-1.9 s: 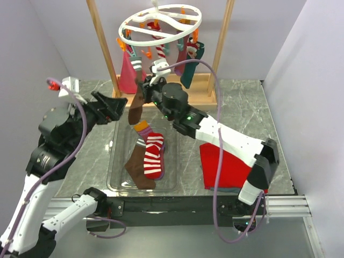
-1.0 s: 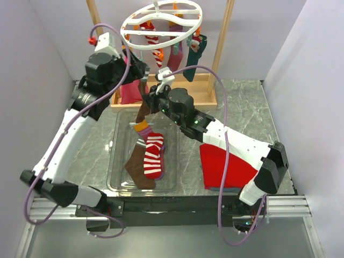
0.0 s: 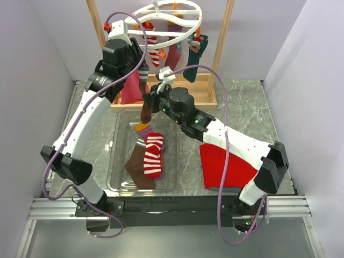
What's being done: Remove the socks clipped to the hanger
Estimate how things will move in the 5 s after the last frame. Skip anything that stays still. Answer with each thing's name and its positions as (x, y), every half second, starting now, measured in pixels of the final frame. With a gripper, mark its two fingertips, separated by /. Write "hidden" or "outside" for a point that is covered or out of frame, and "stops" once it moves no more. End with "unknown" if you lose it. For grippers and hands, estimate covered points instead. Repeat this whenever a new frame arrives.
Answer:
brown sock with striped cuff: (145, 95) (146, 113) (156, 124) (163, 139) (162, 157) (158, 168) (147, 162) (133, 149) (132, 147) stops
maroon and purple sock with orange cuff: (174, 44) (175, 47) (181, 47) (184, 48) (182, 47) stops
red and white striped sock: (152, 43) (152, 45) (159, 44) (162, 43) (160, 43) stops
robot's left gripper: (135, 56)/(143, 54) (137, 53)/(141, 52) (132, 60)/(149, 57) (126, 75)/(143, 74) (121, 97)/(137, 99) (116, 101)/(134, 103) (116, 103)/(134, 106) (113, 106)/(130, 109) (112, 108)/(129, 110) (115, 114)/(131, 115) (118, 120)/(134, 121)
robot's right gripper: (143, 95)/(143, 95) (144, 102)/(144, 102) (152, 113)/(152, 113) (157, 131)/(157, 131) (156, 157)/(156, 157) (156, 160)/(156, 160) (141, 142)/(141, 142) (138, 143)/(148, 137) (150, 132)/(166, 126) (181, 87)/(198, 87) (189, 69)/(205, 67)

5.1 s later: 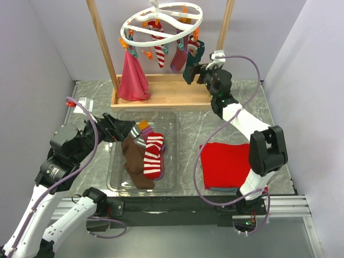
dark green Christmas sock: (193, 60) (192, 60) (191, 62) (182, 73) (174, 83) (172, 87) (166, 90) (163, 89) (162, 90) stops
maroon and purple sock with orange cuff: (180, 47) (181, 47) (180, 47) (188, 52) (194, 57) (192, 59) stops
red and white striped sock: (159, 43) (159, 43) (158, 44) (166, 44) (173, 44) (175, 45) (178, 47) stops
pink cloth: (133, 77) (133, 77) (133, 77) (135, 75) (137, 72) (137, 67) (140, 66) stops
dark green Christmas sock: (131, 48) (131, 48) (131, 48) (138, 45) (144, 43) (147, 43) (151, 45) stops
robot's left gripper: (119, 119)/(134, 121) (121, 119)/(136, 121) (132, 119)/(145, 121) (152, 94)/(163, 94) (170, 57)/(188, 53) (151, 89)/(170, 90) (148, 101)/(164, 106) (156, 101)/(172, 108) (161, 99)/(164, 100) (157, 100)/(167, 103) (144, 85)/(159, 90)
robot's right gripper: (189, 67)/(205, 65) (189, 56)/(198, 53) (188, 61)/(188, 61) (175, 73)/(175, 73) (174, 80)/(174, 80) (169, 86)/(169, 86) (164, 89)/(164, 89) (162, 89)/(162, 89) (160, 91)/(161, 91) (161, 97)/(161, 97) (161, 98)/(161, 98)

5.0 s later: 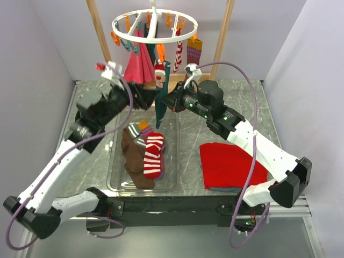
dark green Christmas sock: (161, 92) (160, 93) (158, 90) (157, 90) (156, 91) (156, 91) (156, 91) (156, 91) (151, 106) (140, 145) (140, 151)
robot's left gripper: (144, 85)/(159, 90) (156, 78)/(171, 80) (165, 77)/(168, 77) (164, 77)/(165, 77) (163, 79)/(164, 79) (164, 79)/(164, 79) (164, 79)/(164, 79) (163, 79)/(164, 79) (160, 93)/(160, 93) (146, 131)/(146, 131) (137, 129)/(151, 121)
robot's right gripper: (161, 98)/(161, 98) (160, 98)/(160, 98) (160, 101)/(168, 98) (170, 71)/(186, 65) (154, 59)/(168, 54) (155, 50)/(165, 47) (150, 51)/(160, 48) (151, 51)/(155, 49) (152, 50)/(156, 49) (152, 53)/(156, 53) (153, 55)/(156, 55)

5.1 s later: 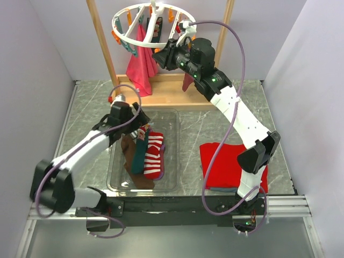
maroon and purple sock with orange cuff: (191, 64) (191, 65) (192, 65) (192, 64) (192, 64) (193, 67) (191, 73) (181, 84) (173, 94) (171, 97) (172, 97)
red and white striped sock: (178, 48) (179, 48) (179, 50) (179, 52) (178, 52) (180, 52) (184, 55) (187, 59) (184, 62) stops
pink cloth: (142, 63) (142, 64) (142, 66) (142, 66) (142, 66) (142, 66) (143, 67) (148, 67) (152, 67) stops
dark green Christmas sock: (154, 40) (153, 42) (152, 45) (153, 46) (153, 46) (153, 46) (159, 47) (167, 50) (173, 54) stops
robot's left gripper: (134, 127)/(148, 119) (124, 133)/(137, 126) (128, 136)/(141, 130) (129, 134)/(142, 130) (134, 134)/(145, 131) (135, 132)/(146, 130) (136, 129)/(146, 127) (145, 122)/(152, 122) (154, 95)/(163, 96) (163, 64)/(172, 63) (168, 57)/(175, 56)
robot's right gripper: (153, 55)/(156, 55) (153, 59)/(162, 58) (163, 82)/(180, 79) (188, 75)/(205, 75) (191, 64)/(205, 61) (191, 57)/(192, 57) (189, 63)/(189, 63) (173, 86)/(173, 86) (167, 91)/(167, 91) stops

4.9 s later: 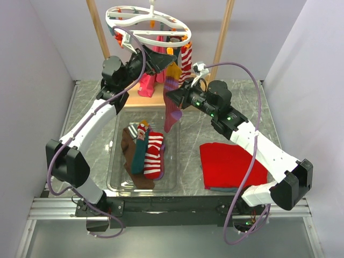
maroon and purple sock with orange cuff: (172, 97) (173, 97) (173, 96) (173, 96) (176, 111) (174, 126) (169, 142) (164, 154) (157, 150) (155, 147) (154, 145)
red and white striped sock: (185, 64) (183, 64) (190, 62) (188, 60) (192, 63) (188, 63) (188, 61) stops
white round clip hanger: (148, 26) (149, 26) (151, 27) (157, 26) (157, 26) stops
pink cloth: (153, 67) (153, 68) (156, 68) (163, 68) stops
dark green Christmas sock: (174, 55) (175, 55) (178, 54) (182, 51) (182, 51) (181, 49) (179, 49) stops
robot's left gripper: (168, 59)/(175, 57) (170, 54)/(175, 53) (172, 52)/(174, 50) (173, 52)/(174, 51) (173, 53)/(174, 52) (169, 76)/(172, 72) (153, 102)/(157, 103) (130, 120)/(138, 126) (128, 126)/(138, 129) (128, 127)/(138, 130) (129, 131)/(139, 133)
robot's right gripper: (166, 93)/(166, 93) (167, 95)/(167, 95) (167, 95)/(167, 95) (168, 95)/(168, 95) (169, 102)/(169, 102) (177, 115)/(177, 115) (171, 129)/(171, 129) (152, 150)/(152, 150) (147, 145)/(147, 145) (147, 136)/(162, 132) (161, 128)/(177, 124)

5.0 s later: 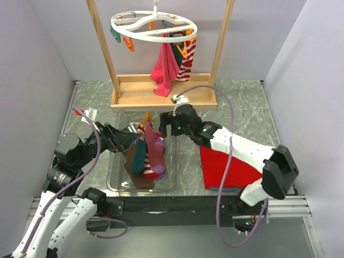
red and white striped sock: (187, 60) (189, 60) (188, 60) (187, 64) (190, 72) (174, 94) (171, 96) (171, 97) (170, 96) stops
pink cloth: (165, 67) (165, 67) (165, 67) (165, 67) (166, 68) (168, 75) (171, 77) stops
dark green Christmas sock: (178, 50) (178, 50) (178, 50) (177, 50) (181, 53) (188, 65) (186, 69) stops
robot's left gripper: (129, 131)/(139, 133) (135, 138)/(144, 137) (136, 137)/(146, 136) (132, 132)/(144, 133) (137, 129)/(145, 131) (160, 119)/(165, 124) (160, 86)/(174, 87) (163, 85)/(171, 81) (174, 83)/(176, 82) (174, 84)/(174, 84) (174, 85)/(174, 85)
robot's right gripper: (161, 128)/(177, 124) (181, 86)/(198, 86) (176, 70)/(191, 69) (185, 71)/(185, 71) (185, 75)/(185, 75) (172, 103)/(172, 103) (168, 107)/(168, 107) (167, 108)/(167, 108) (165, 111)/(166, 110) (168, 117)/(177, 112) (187, 79)/(197, 74)

